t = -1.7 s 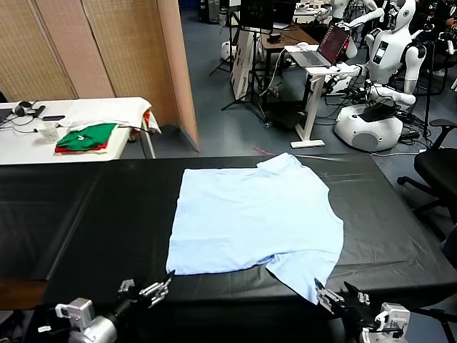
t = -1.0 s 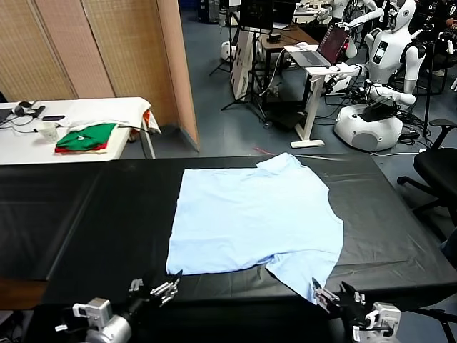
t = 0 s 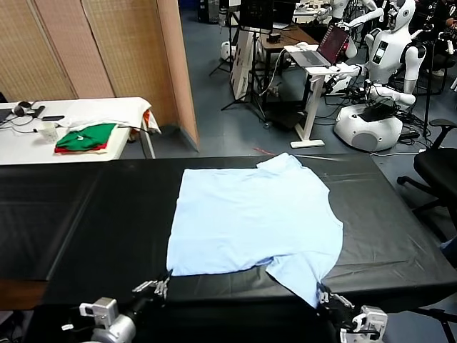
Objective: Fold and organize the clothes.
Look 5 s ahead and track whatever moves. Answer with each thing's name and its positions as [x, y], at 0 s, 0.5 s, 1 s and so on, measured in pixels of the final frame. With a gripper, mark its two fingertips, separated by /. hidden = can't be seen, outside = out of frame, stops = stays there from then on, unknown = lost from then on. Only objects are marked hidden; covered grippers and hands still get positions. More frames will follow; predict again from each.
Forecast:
light blue T-shirt: [258, 222] [254, 222] [250, 223] [246, 217] [243, 211] [243, 211] [242, 214] [237, 219] [232, 225] [229, 230] [226, 233]
robot's left gripper: [170, 269]/[173, 269] [148, 279]/[151, 279] [156, 249]/[159, 249] [158, 227]/[161, 227] [161, 221]/[163, 221] [153, 225]/[174, 227] [152, 240]/[179, 242] [163, 242]/[166, 243] [144, 248]/[147, 248] [132, 273]/[135, 273] [111, 277]/[143, 277]
robot's right gripper: [321, 280]/[318, 280] [315, 285]/[312, 284] [315, 244]/[313, 244] [309, 216]/[307, 216] [306, 212]/[303, 212] [325, 224]/[298, 227] [335, 244]/[309, 246] [320, 247]/[317, 247] [312, 262]/[310, 262] [311, 264]/[304, 266] [325, 254]/[296, 262]

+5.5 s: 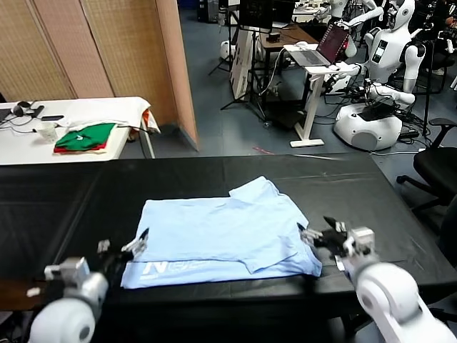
robot's left gripper: [125, 225]/[153, 223] [131, 202]/[155, 200] [135, 201]/[158, 199] [145, 202]/[155, 201] [149, 202]/[151, 202] [146, 197]/[148, 197] [141, 202]/[162, 201] [152, 202]/[154, 202] [147, 194]/[150, 194] [139, 202]/[142, 202] [137, 219]/[139, 219]
robot's right gripper: [315, 200]/[289, 205] [295, 181]/[272, 186] [291, 180]/[269, 184] [275, 182]/[272, 183] [272, 177]/[270, 177] [274, 175]/[273, 175] [274, 176]/[272, 176] [274, 174]/[272, 174] [280, 175]/[278, 176] [290, 189]/[288, 189] [290, 212]/[288, 213]

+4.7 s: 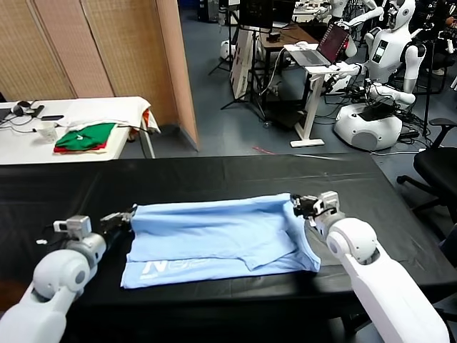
light blue T-shirt: [220, 239] [221, 249] [221, 251] [221, 251] [221, 252] [221, 252] [221, 252] [220, 248] stops
robot's left gripper: [137, 207]/[140, 207] [136, 227]/[139, 227] [137, 244]/[140, 244] [136, 246]/[139, 246] [120, 234]/[149, 234] [130, 226]/[156, 224] [135, 230]/[153, 228] [140, 228]/[143, 227] [132, 221]/[146, 221] [117, 235]/[144, 231] [121, 251]/[148, 246]
robot's right gripper: [292, 194]/[290, 195] [290, 224]/[288, 225] [294, 236]/[292, 237] [299, 236]/[294, 238] [317, 217]/[290, 223] [311, 204]/[286, 206] [304, 210]/[285, 211] [300, 208]/[297, 208] [310, 208]/[290, 207] [322, 208]/[296, 207] [323, 209]/[296, 208]

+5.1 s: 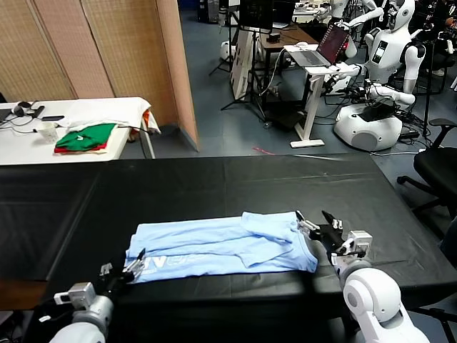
light blue T-shirt: [219, 247] [220, 247] [184, 247] [156, 246] [175, 246] [184, 245] stops
robot's left gripper: [122, 253]/[149, 249] [140, 251]/[146, 250] [117, 240]/[122, 241] [66, 226]/[71, 227] [153, 228]/[157, 228] [199, 225]/[203, 224] [209, 229]/[213, 228] [216, 231]/[240, 229] [161, 221]/[187, 221] [142, 237]/[164, 229] [145, 237]/[157, 231]
robot's right gripper: [323, 208]/[295, 208] [321, 207]/[293, 207] [326, 208]/[299, 208] [328, 215]/[301, 214] [343, 223]/[314, 221] [341, 226]/[312, 224] [335, 227]/[307, 225] [314, 225]/[286, 227] [293, 222]/[267, 227] stops

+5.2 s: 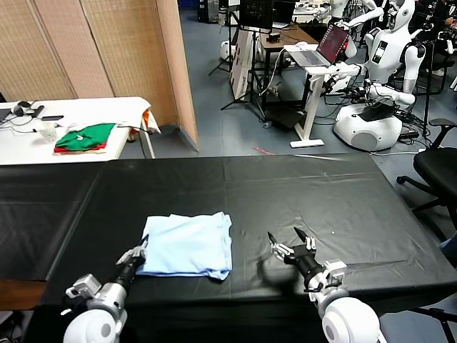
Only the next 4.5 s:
light blue T-shirt: [186, 245] [146, 244] [74, 237] [129, 238] [168, 247] [172, 250] [175, 250] [192, 248] [209, 246] [223, 244]
robot's left gripper: [148, 235]/[151, 233] [116, 225]/[119, 224] [49, 204]/[53, 204] [153, 218]/[156, 218] [195, 221]/[207, 221] [154, 214]/[184, 215] [141, 218]/[172, 218] [131, 219]/[161, 217] [126, 225]/[157, 224] [118, 246]/[150, 247]
robot's right gripper: [294, 225]/[267, 229] [297, 226]/[270, 230] [293, 230]/[267, 234] [297, 234]/[270, 237] [280, 235]/[254, 238] [234, 240]/[209, 246] [217, 247]/[211, 248] [261, 239]/[258, 239] [296, 241]/[269, 245] [322, 247]/[291, 252]

